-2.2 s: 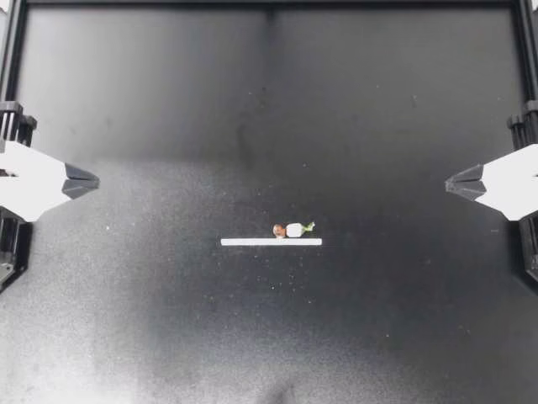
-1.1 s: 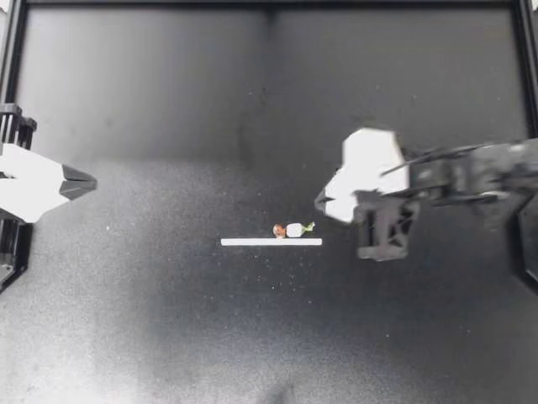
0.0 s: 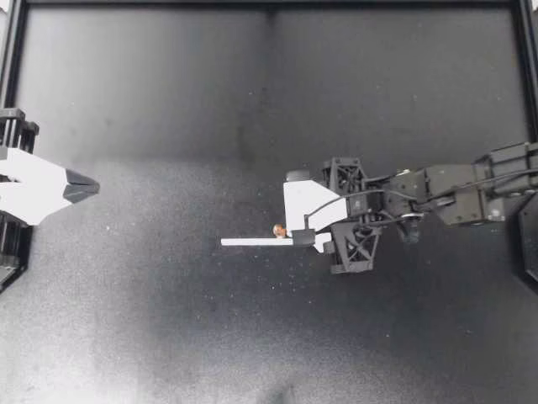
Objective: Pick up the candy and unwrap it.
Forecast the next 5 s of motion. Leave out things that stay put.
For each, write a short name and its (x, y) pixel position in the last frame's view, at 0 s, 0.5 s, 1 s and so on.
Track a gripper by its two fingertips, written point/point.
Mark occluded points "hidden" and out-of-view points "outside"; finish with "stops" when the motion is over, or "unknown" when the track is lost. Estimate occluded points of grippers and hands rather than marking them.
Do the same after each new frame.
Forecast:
orange, white and green candy wrapper: (293, 230) (295, 226) (281, 223) (259, 220) (246, 217) (244, 217) (244, 219) (246, 219) stops
robot's left gripper: (83, 181)/(83, 185) (85, 183)/(84, 187) (130, 192)/(129, 209) (175, 183)/(173, 227) (209, 189)/(205, 232) (218, 190)/(215, 233) (219, 210)/(219, 213) (209, 213)/(209, 213) (210, 211)/(210, 211) (224, 213)/(224, 213) (210, 216)/(210, 216)
robot's right gripper: (316, 240)/(312, 203) (315, 226)/(315, 221) (305, 218)/(304, 217) (281, 221)/(281, 220) (272, 219)/(272, 218) (270, 220)/(270, 219) (270, 223)/(270, 222) (278, 226)/(278, 225) (281, 224)/(281, 223) (271, 224)/(271, 223) (284, 222)/(284, 221)

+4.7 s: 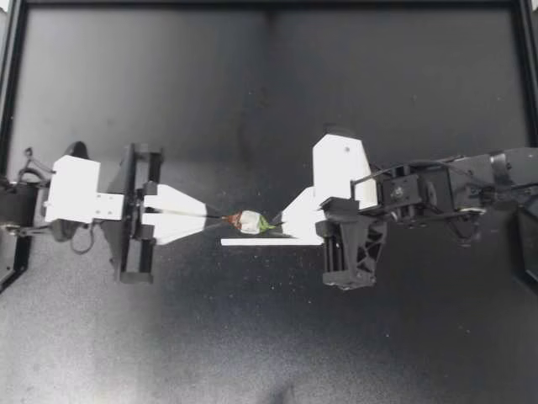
orange, white and green candy wrapper: (250, 222) (248, 220) (250, 222) (251, 224) (250, 226) (247, 226) (242, 232) (239, 232) (239, 229) (240, 228) (242, 224)
white candy: hidden hidden hidden (250, 228) (249, 231) (246, 233) (239, 237) (237, 236) (237, 233) (239, 232) (241, 228)
robot's left gripper: (215, 215)/(215, 215) (211, 216)/(211, 216) (220, 217)/(220, 217) (219, 217)/(219, 217) (216, 216)/(216, 216) (215, 218)/(215, 218) (214, 217)/(214, 217) (209, 219)/(209, 219) (208, 192)/(204, 245) (223, 193)/(221, 241) (229, 185)/(230, 231)
robot's right gripper: (279, 224)/(279, 223) (282, 221)/(282, 220) (275, 222)/(275, 221) (280, 250)/(281, 200) (267, 234)/(266, 185) (253, 235)/(254, 190) (253, 228)/(254, 207) (253, 222)/(253, 222) (248, 215)/(248, 215) (251, 216)/(251, 216) (248, 225)/(248, 225)

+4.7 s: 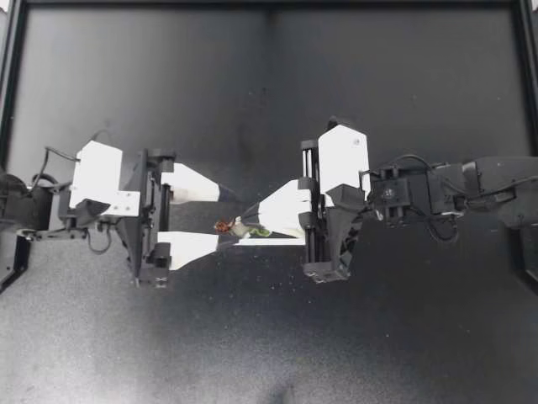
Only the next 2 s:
orange, white and green candy wrapper: (241, 228) (243, 221) (245, 213) (251, 214) (256, 215)
white candy: (240, 232) (242, 226) (243, 219) (210, 294) (176, 369)
robot's left gripper: (228, 192)/(227, 240) (224, 170)/(228, 211) (225, 195)/(223, 238) (234, 187)/(233, 234) (238, 185)/(239, 230)
robot's right gripper: (252, 216)/(252, 216) (250, 233)/(250, 233) (256, 208)/(256, 208) (255, 218)/(255, 218) (259, 226)/(259, 226)

